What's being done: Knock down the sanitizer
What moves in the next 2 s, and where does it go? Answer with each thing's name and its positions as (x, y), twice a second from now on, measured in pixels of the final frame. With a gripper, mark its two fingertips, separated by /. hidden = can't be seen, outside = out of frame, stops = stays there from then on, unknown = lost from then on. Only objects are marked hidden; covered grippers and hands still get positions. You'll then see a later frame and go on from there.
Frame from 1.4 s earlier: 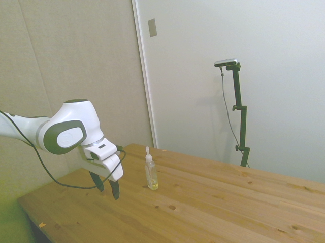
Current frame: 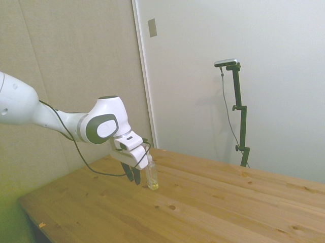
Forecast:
clear sanitizer bottle: (151, 173) (151, 173) (154, 172) (160, 172) (165, 172)
robot gripper: (132, 181)/(138, 185) (139, 180)/(142, 181) (147, 174)/(148, 174) (160, 166)/(161, 166) (168, 161)/(170, 161)

